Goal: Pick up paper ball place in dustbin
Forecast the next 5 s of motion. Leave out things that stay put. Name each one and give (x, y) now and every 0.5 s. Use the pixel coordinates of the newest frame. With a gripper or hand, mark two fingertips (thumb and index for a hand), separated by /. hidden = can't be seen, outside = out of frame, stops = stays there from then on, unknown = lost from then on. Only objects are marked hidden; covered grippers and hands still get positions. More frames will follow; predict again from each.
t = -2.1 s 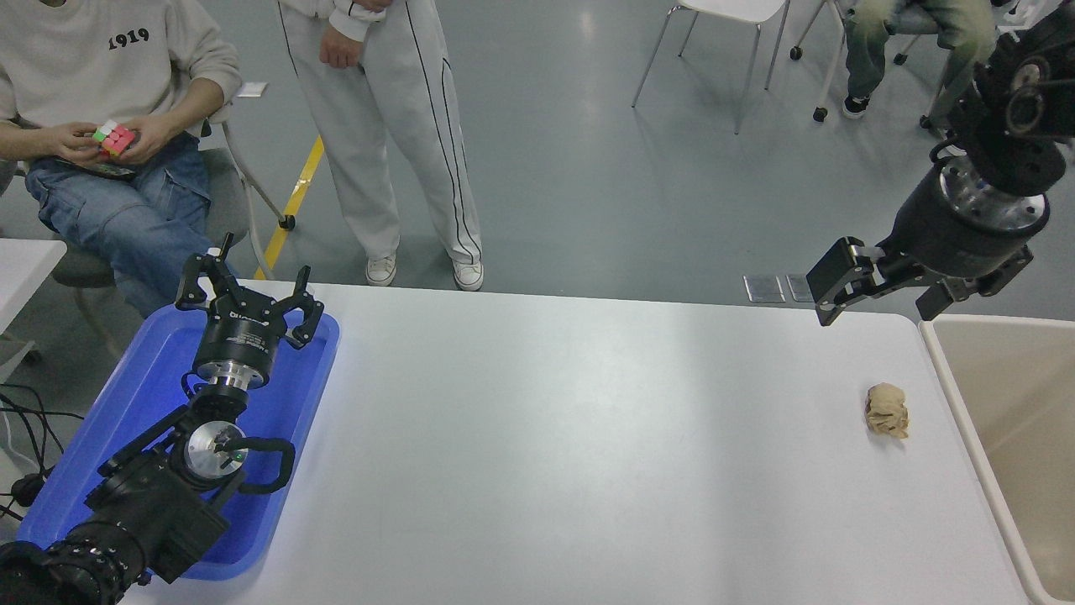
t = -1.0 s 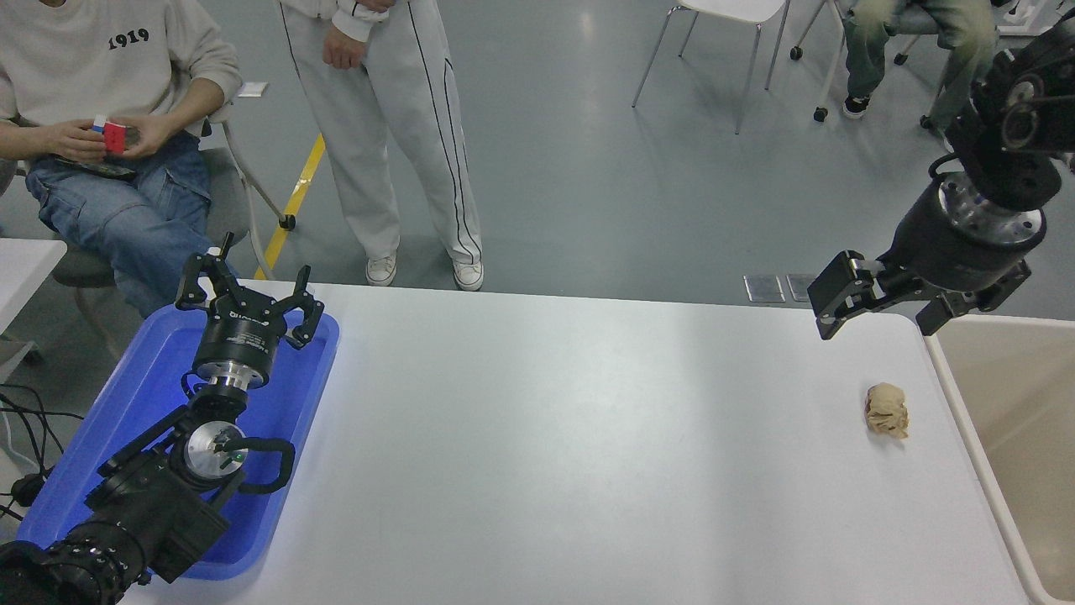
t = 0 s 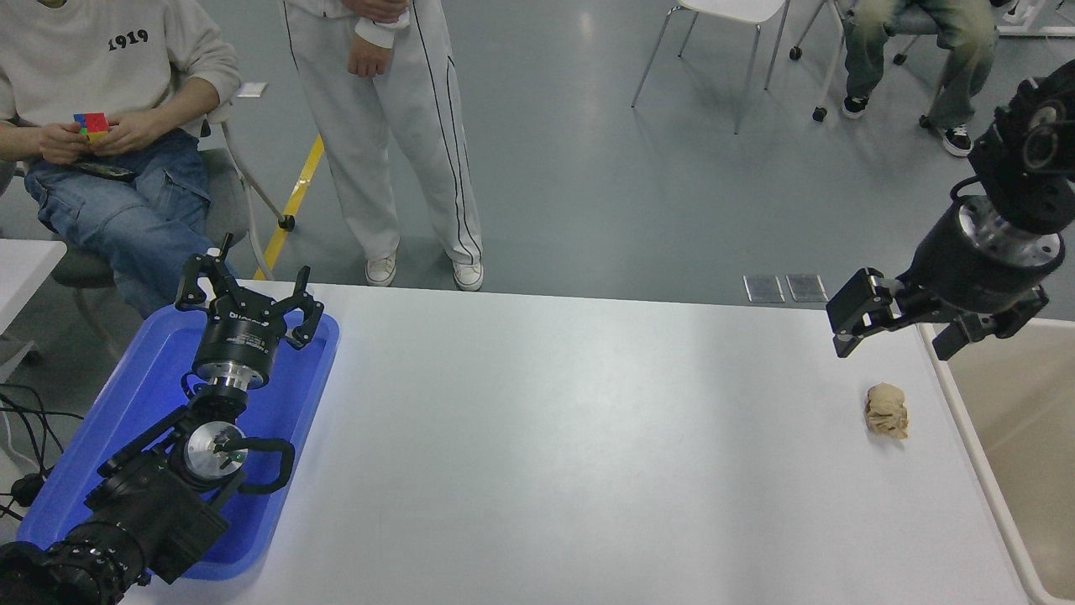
crumpled brown paper ball: (887, 410) (887, 410) (887, 410) (887, 410) (887, 410) (887, 410) (887, 410) (884, 409) (887, 408) (902, 422) (909, 361)
seated person's left hand: (77, 126)/(87, 140) (91, 122)/(97, 138) (90, 125)/(100, 145) (89, 127)/(100, 145) (88, 130)/(104, 151) (87, 131)/(105, 153) (85, 130)/(100, 150) (80, 131)/(92, 160) (79, 131)/(101, 162) (84, 116)/(89, 138) (81, 127)/(99, 156)
seated person's right hand: (107, 119)/(94, 145) (121, 124)/(116, 159) (118, 123)/(115, 160) (113, 124)/(113, 163) (115, 126)/(118, 165) (114, 127)/(120, 164) (111, 129)/(118, 162) (115, 131)/(114, 159) (113, 130)/(114, 158) (111, 114)/(108, 155) (113, 123)/(116, 160)
standing person's left hand: (403, 5)/(396, 20) (319, 53)/(327, 72) (299, 62)/(299, 78) (302, 66)/(303, 82) (300, 76)/(283, 91) (298, 85)/(268, 100) (298, 90)/(266, 106) (291, 91)/(256, 108) (284, 78)/(240, 98) (299, 69)/(245, 97) (343, 77)/(344, 99)
standing person's right hand: (351, 64)/(361, 74) (424, 72)/(432, 82) (407, 78)/(415, 88) (394, 75)/(403, 85) (393, 72)/(401, 82) (398, 72)/(406, 82) (405, 71)/(413, 81) (402, 73)/(411, 83) (399, 79)/(407, 89) (421, 89)/(430, 99) (487, 78)/(496, 88)
robot's right gripper: (845, 347)/(938, 350) (859, 346)/(944, 355) (853, 362)/(928, 373) (849, 373)/(919, 386) (859, 374)/(928, 389) (862, 394)/(924, 410) (887, 407)/(889, 407) (882, 416)/(882, 416) (890, 408)/(890, 408) (899, 427)/(899, 427) (912, 371)/(912, 371)

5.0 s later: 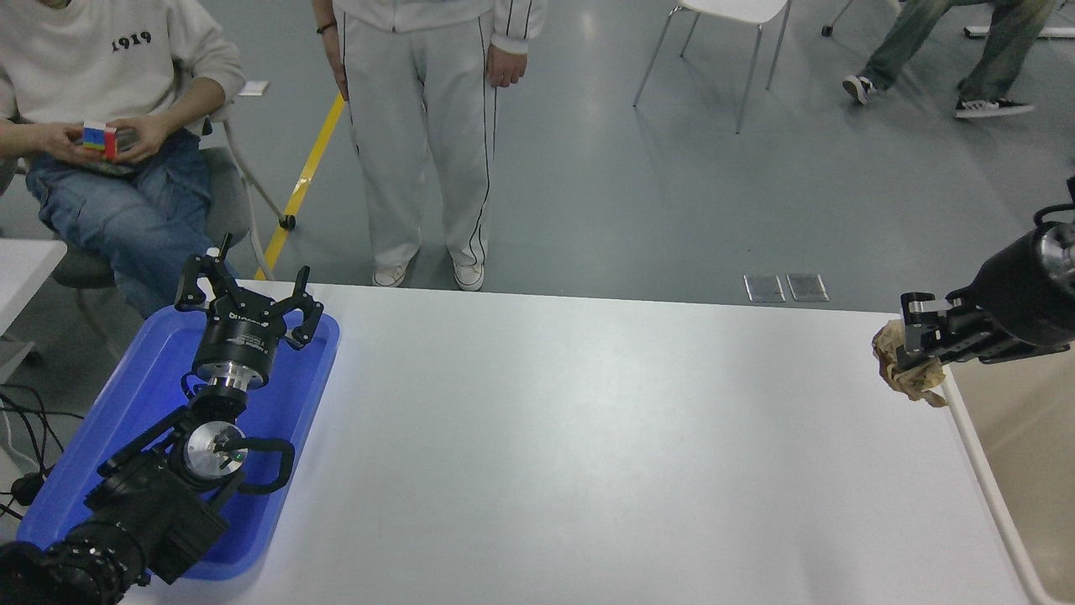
crumpled brown paper ball: (909, 360) (919, 313) (964, 314) (1072, 333) hidden hidden hidden hidden hidden hidden hidden
seated person's left hand: (81, 128)/(99, 156) (82, 116)/(94, 136) (81, 125)/(97, 148) (81, 116)/(93, 155) (82, 117)/(100, 153) (74, 116)/(84, 133) (81, 127)/(101, 154) (81, 121)/(95, 153) (82, 131)/(98, 151) (87, 133)/(101, 152) (87, 139)/(104, 158)
standing person's left hand: (344, 77)/(346, 99) (349, 41)/(348, 68) outside outside outside outside outside outside outside outside outside
standing person's right hand: (489, 77)/(497, 87) (492, 29)/(492, 51) outside outside outside outside outside outside outside outside outside
robot's right gripper: (913, 370)/(913, 370) (926, 313)/(926, 313) (963, 313)/(963, 313) outside outside outside outside outside outside outside outside

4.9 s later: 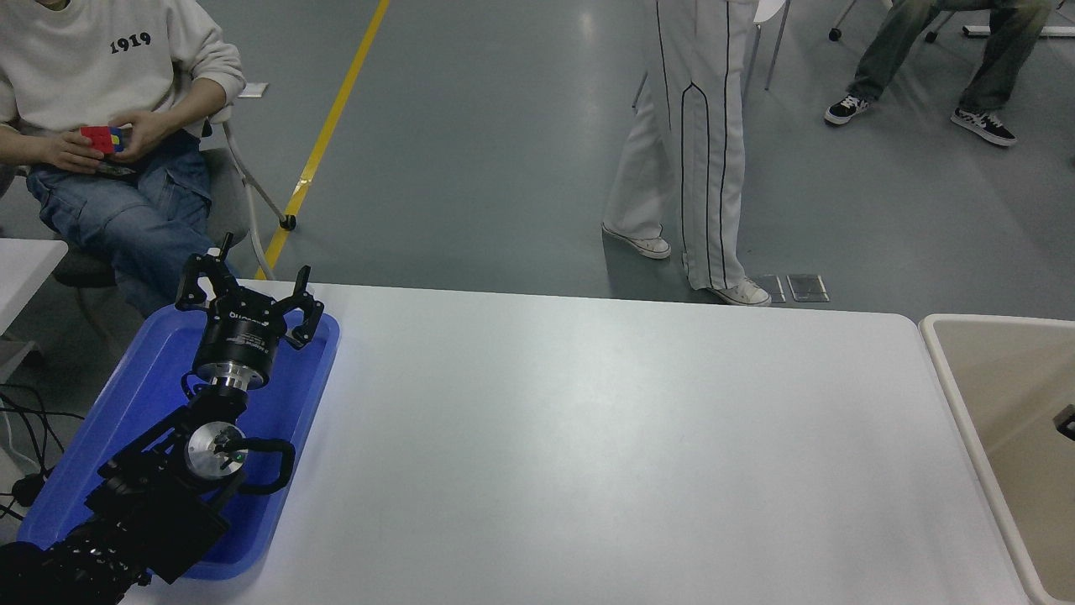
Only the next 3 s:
seated person's left hand: (87, 136)/(102, 155) (87, 149)/(111, 173) (90, 151)/(114, 174) (96, 149)/(115, 171) (100, 147)/(102, 169) (83, 135)/(97, 155) (81, 136)/(96, 165)
seated person's right hand: (111, 119)/(114, 158) (119, 126)/(116, 161) (122, 129)/(124, 160) (133, 129)/(124, 154) (133, 124)/(133, 153) (112, 123)/(115, 156) (116, 133)/(114, 163)
robot's right gripper: outside outside (1057, 368)/outside (1013, 294)/(1001, 359) (934, 249)/(889, 302) (887, 250)/(831, 292) (865, 267)/(807, 307)

